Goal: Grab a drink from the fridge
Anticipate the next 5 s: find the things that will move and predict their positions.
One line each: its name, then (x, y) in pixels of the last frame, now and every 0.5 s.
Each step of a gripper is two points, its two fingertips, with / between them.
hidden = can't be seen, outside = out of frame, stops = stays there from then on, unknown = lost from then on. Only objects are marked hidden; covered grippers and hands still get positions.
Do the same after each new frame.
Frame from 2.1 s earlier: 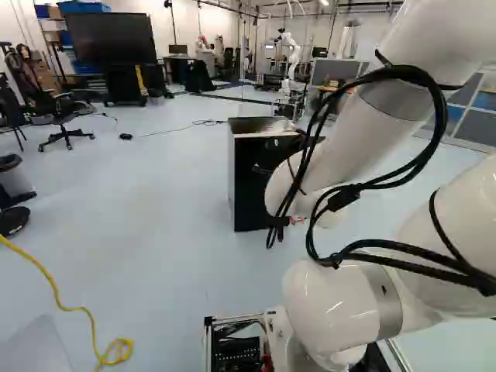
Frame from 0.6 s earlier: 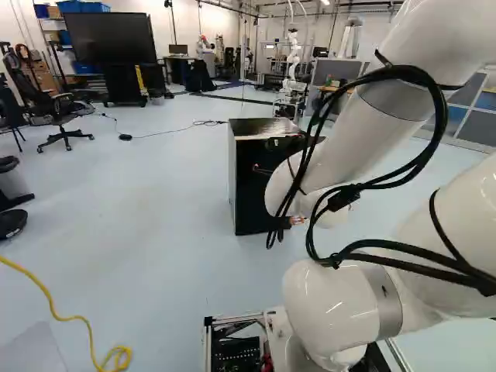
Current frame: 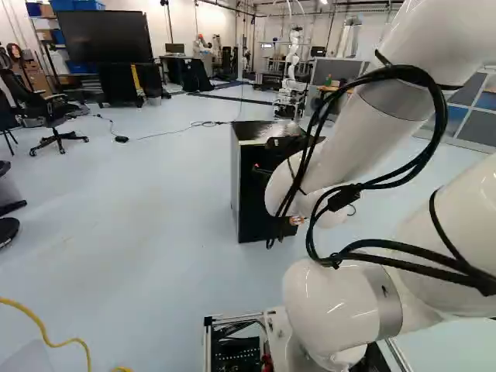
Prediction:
black mini fridge door: (274, 194) (281, 198) (286, 200) (292, 201) (297, 201) stops
robot gripper: (257, 165)/(288, 163) (257, 165)/(288, 163) (257, 165)/(288, 163) (257, 165)/(288, 163) (257, 165)/(288, 163) (256, 165)/(288, 162) (252, 162)/(283, 161) (248, 156)/(278, 158) (254, 152)/(281, 158) (266, 151)/(289, 160) (273, 153)/(290, 164)

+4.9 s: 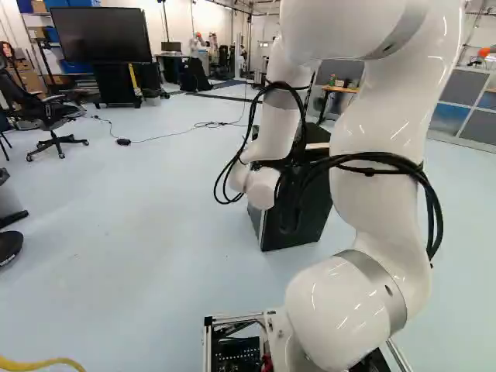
black mini fridge door: (301, 202) (301, 202) (301, 202) (301, 202) (301, 202) (301, 202) (301, 202) (302, 204) (309, 211) (318, 217) (327, 221)
robot gripper: (273, 153)/(291, 164) (275, 155)/(289, 167) (275, 157)/(288, 169) (276, 156)/(289, 168) (280, 156)/(293, 168) (285, 155)/(297, 166) (289, 155)/(301, 165) (295, 156)/(307, 167) (305, 164)/(318, 176) (318, 171)/(332, 184) (333, 177)/(347, 192)

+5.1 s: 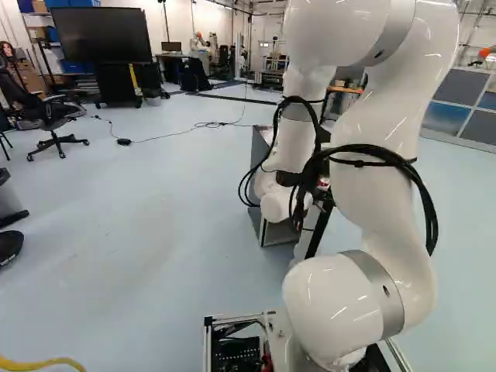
black mini fridge door: (329, 222) (338, 223) (353, 223) (361, 221) (369, 219) (374, 217) (377, 215) stops
robot gripper: (336, 178)/(350, 194) (352, 185)/(367, 202) (372, 193)/(389, 211) (390, 198)/(407, 217) (406, 203)/(423, 222) (417, 205)/(434, 225) (425, 206)/(438, 225) (434, 200)/(449, 217) (435, 201)/(450, 218) (423, 198)/(438, 215) (406, 188)/(426, 204)

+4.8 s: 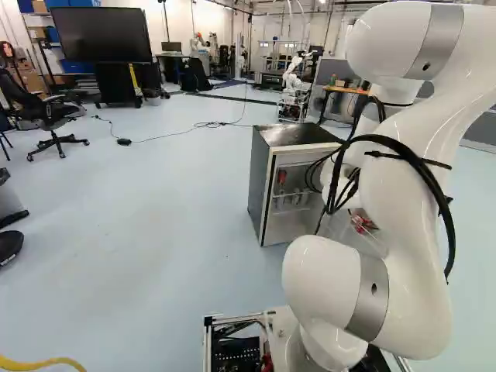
robot gripper: (415, 194)/(432, 210) (394, 181)/(419, 194) (373, 174)/(402, 183) (353, 168)/(385, 173) (332, 168)/(365, 171) (314, 173)/(347, 175) (306, 178)/(336, 180) (300, 181)/(329, 183) (295, 183)/(322, 184) (289, 184)/(315, 184) (284, 183)/(307, 181)

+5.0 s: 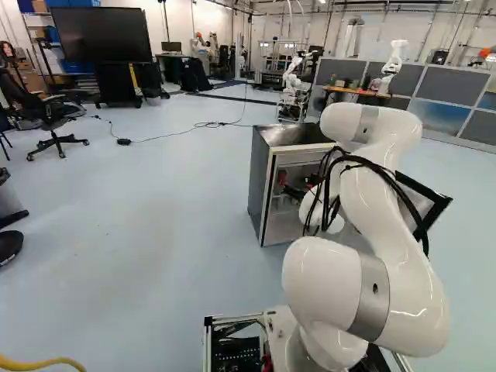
robot gripper: (284, 183)/(307, 181) (281, 180)/(302, 178) (279, 177)/(299, 176) (278, 176)/(297, 175) (277, 176)/(295, 174) (276, 176)/(294, 175) (276, 177)/(293, 175) (276, 177)/(291, 176) stops

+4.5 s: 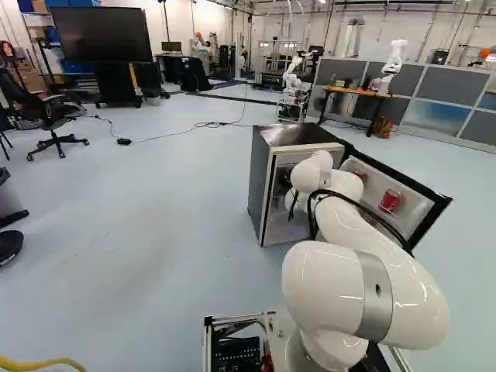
red soda can: (281, 177) (283, 178) (284, 179) (286, 180) (290, 183) (293, 186) (296, 189) (300, 190) (303, 190) (305, 186) (307, 179)
robot gripper: (277, 178)/(287, 177) (278, 179)/(288, 177) (280, 179)/(290, 178) (282, 181)/(292, 179) (284, 183)/(296, 182) (287, 186)/(299, 184) (290, 189)/(302, 187) (294, 190)/(306, 189) (297, 189)/(309, 188) (299, 186)/(312, 185) (300, 179)/(314, 178)

